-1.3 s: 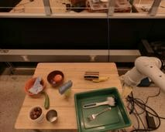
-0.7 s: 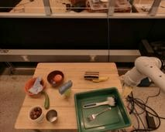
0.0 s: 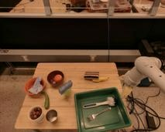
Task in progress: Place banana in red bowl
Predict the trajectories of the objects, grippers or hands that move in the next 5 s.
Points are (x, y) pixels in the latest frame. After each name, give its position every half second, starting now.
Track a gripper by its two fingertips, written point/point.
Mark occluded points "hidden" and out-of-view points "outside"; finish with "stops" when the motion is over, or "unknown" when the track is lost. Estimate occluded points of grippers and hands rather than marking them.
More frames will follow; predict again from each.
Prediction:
yellow banana: (101, 80) (101, 80) (101, 80) (101, 80) (101, 80) (101, 80) (101, 80) (101, 80) (101, 80) (101, 79) (101, 75)
robot's right gripper: (122, 96)/(120, 79) (122, 96)/(120, 79) (122, 95)/(119, 79) (117, 81)/(116, 66) (113, 72)/(112, 57) (111, 73)/(111, 59) (107, 77)/(108, 64) (106, 80)/(106, 67) (105, 81)/(105, 71) (104, 78)/(104, 75) (106, 74)/(106, 73)

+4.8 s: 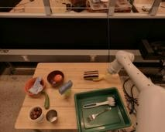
yellow banana: (101, 78) (102, 71) (93, 65) (84, 60) (67, 60) (55, 64) (46, 71) (41, 75) (37, 76) (34, 79) (37, 81)
layered chocolate cake slice: (91, 75) (88, 73) (89, 74) (90, 76) stops
robot's right gripper: (105, 76)/(105, 75) (108, 70)/(108, 68) (105, 60)/(105, 58) (90, 58)/(90, 56) (73, 56)/(73, 54) (58, 59)/(58, 58) (49, 66)/(48, 64) (44, 69)/(43, 68) (41, 69)/(41, 67) (39, 74)/(38, 71) (40, 79)/(37, 67)

